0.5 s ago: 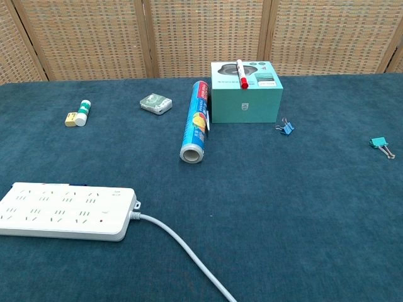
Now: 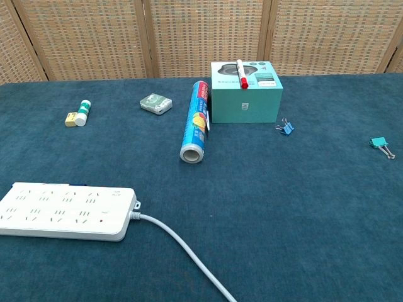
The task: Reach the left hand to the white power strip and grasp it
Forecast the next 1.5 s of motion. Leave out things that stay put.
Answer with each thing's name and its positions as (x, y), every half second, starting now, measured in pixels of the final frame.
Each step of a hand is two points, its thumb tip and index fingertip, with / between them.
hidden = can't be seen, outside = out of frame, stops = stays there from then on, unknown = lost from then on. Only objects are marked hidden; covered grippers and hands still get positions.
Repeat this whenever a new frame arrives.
robot hand: outside (24, 200)/(71, 191) (67, 205)/(105, 199) (69, 212)/(105, 208)

